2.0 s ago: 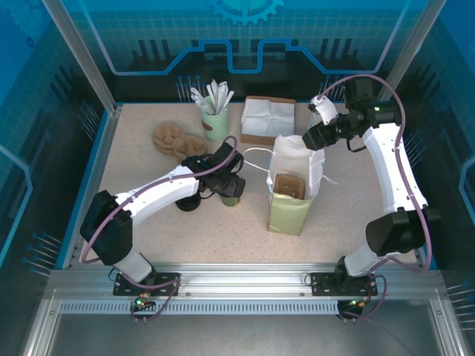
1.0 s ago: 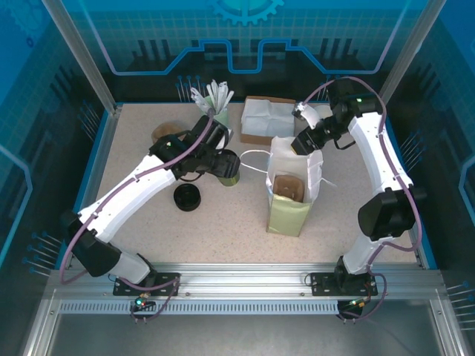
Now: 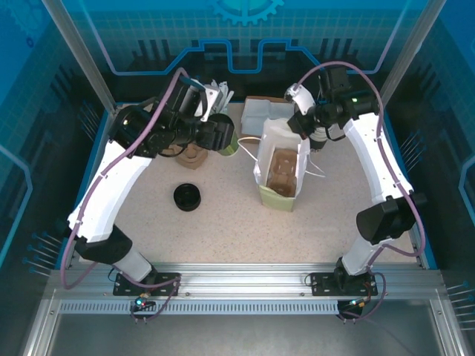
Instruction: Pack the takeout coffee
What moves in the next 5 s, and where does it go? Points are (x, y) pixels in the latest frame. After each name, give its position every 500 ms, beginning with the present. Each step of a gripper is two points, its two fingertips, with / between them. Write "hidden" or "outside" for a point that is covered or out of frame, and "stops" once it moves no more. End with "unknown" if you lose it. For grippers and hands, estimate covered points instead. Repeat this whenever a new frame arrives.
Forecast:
green coffee cup with black lid: (223, 135) (226, 127) (230, 128) (237, 133) (246, 151) (245, 156) (244, 159) (243, 161) (243, 165) (244, 166) hidden
green paper bag with white handles: (281, 165) (265, 150) (256, 156) (241, 165) (240, 168) (237, 163) (237, 168) (236, 174) (236, 178) (238, 176) (238, 173)
brown pulp cup carrier: (282, 174) (270, 157) (260, 163) (246, 171) (243, 179) (240, 176) (240, 180) (239, 184) stops
robot's left gripper: (204, 126)/(227, 133) (206, 120)/(229, 127) (205, 113)/(228, 121) (219, 125)/(241, 133) (228, 142)/(248, 151) (227, 147)/(247, 155) (228, 152)/(248, 160) (228, 152)/(249, 159) (230, 158)/(251, 164) stops
robot's right gripper: (289, 125)/(289, 125) (273, 114)/(273, 114) (270, 115)/(270, 115) (260, 125)/(260, 125) (254, 128)/(254, 128) (253, 126)/(253, 126) (250, 126)/(250, 126) (248, 128)/(248, 128) (248, 135)/(248, 135) (252, 136)/(252, 136) (253, 135)/(253, 135)

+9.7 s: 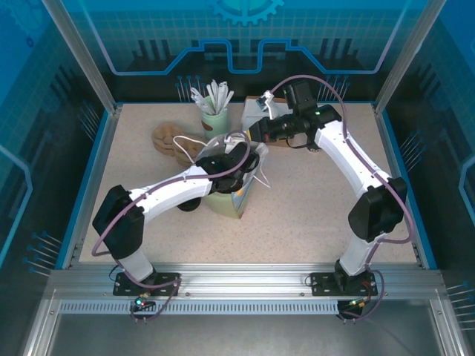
green coffee cup with black lid: (230, 185) (231, 179) (232, 174) (236, 169) (238, 167) (239, 167) (241, 167) (244, 165) (247, 163) (250, 165) (252, 166)
green paper bag with white handles: (231, 177) (232, 174) (232, 171) (235, 168) (237, 166) (239, 166) (240, 165) (244, 165) (247, 165) (249, 168) (252, 170)
robot's left gripper: (224, 164)/(243, 167) (224, 163)/(242, 164) (225, 161)/(242, 161) (228, 158)/(245, 158) (231, 156)/(247, 156) (232, 156)/(249, 156) (233, 156)/(251, 156) (231, 154)/(254, 154) (233, 153)/(259, 153) (233, 150)/(261, 152) (235, 141)/(263, 141)
robot's right gripper: (247, 137)/(247, 137) (251, 120)/(257, 120) (271, 124)/(279, 126) (273, 134)/(280, 137) (268, 135)/(275, 138) (262, 134)/(271, 137) (263, 140)/(266, 141) (272, 141)/(272, 141) (273, 138)/(273, 138) (274, 140)/(274, 140) (274, 142)/(274, 142)

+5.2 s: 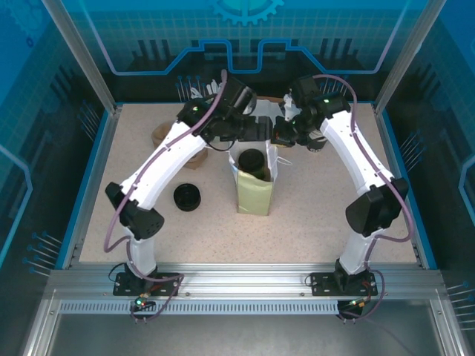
green coffee cup with black lid: (252, 165) (247, 167) (246, 168) (244, 168) (240, 169) (236, 170) stops
green paper bag with white handles: (253, 170) (250, 171) (248, 173) (244, 172) (239, 172) (236, 172) stops
brown pulp cup carrier: (253, 180) (251, 180) (250, 180) (248, 181) (244, 182) (239, 184) stops
robot's left gripper: (239, 134)/(266, 132) (207, 115)/(231, 106) (185, 127)/(209, 117) (177, 130)/(202, 120) (175, 133)/(201, 123) (167, 133)/(194, 122) (162, 114)/(189, 103) (158, 92)/(186, 81) (161, 98)/(184, 87) (171, 101)/(186, 89) (180, 100)/(190, 91)
robot's right gripper: (272, 144)/(272, 144) (271, 148)/(271, 148) (267, 152)/(267, 152) (265, 151)/(265, 151) (259, 144)/(259, 144) (255, 145)/(255, 145) (252, 146)/(256, 148) (267, 121)/(276, 123) (287, 118)/(298, 120) (294, 126)/(305, 129) (293, 124)/(303, 126)

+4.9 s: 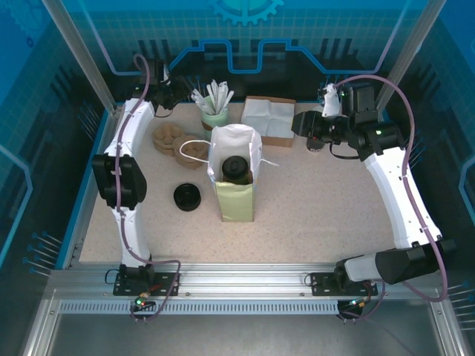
paper-wrapped straw: (203, 103) (203, 103) (203, 103) (203, 102) (202, 100) (200, 92) (198, 85) (206, 108) (217, 146) (221, 168) hidden
robot's left gripper: (179, 99)/(190, 89) (183, 99)/(191, 92) (187, 101)/(192, 97) (189, 100)/(191, 98) (188, 90)/(189, 90) (184, 77)/(185, 76) (181, 59)/(181, 58) (195, 89)/(195, 89) (210, 132)/(210, 132) (214, 150)/(214, 150) (213, 155)/(218, 156)
robot's right gripper: (292, 125)/(302, 128) (292, 120)/(303, 122) (292, 121)/(302, 123) (292, 121)/(302, 123) (297, 120)/(307, 123) (299, 121)/(309, 124) (300, 121)/(310, 123) (299, 123)/(309, 125) (286, 114)/(298, 116) (271, 105)/(285, 106) (265, 107)/(280, 107)

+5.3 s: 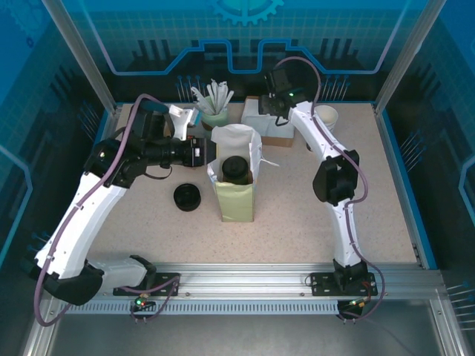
white paper napkin: (268, 118) (268, 118) (268, 118) (268, 118) (268, 118) (267, 117) (267, 105) (270, 77) (270, 53) (252, 86) (232, 124)
robot's left gripper: (209, 150)/(218, 150) (194, 148)/(208, 150) (194, 150)/(208, 152) (194, 152)/(208, 154) (194, 152)/(209, 154) (195, 154)/(209, 155) (195, 155)/(209, 156) (194, 156)/(209, 158) (191, 157)/(207, 158) (188, 157)/(205, 157) (186, 156)/(204, 156)
robot's right gripper: (264, 107)/(279, 107) (262, 115)/(277, 114) (261, 118)/(277, 116) (262, 124)/(278, 121) (265, 124)/(276, 121) (267, 123)/(272, 122) (270, 109)/(271, 109) (274, 81)/(274, 81) (281, 57)/(282, 57) (261, 81)/(261, 81) (242, 127)/(242, 127)

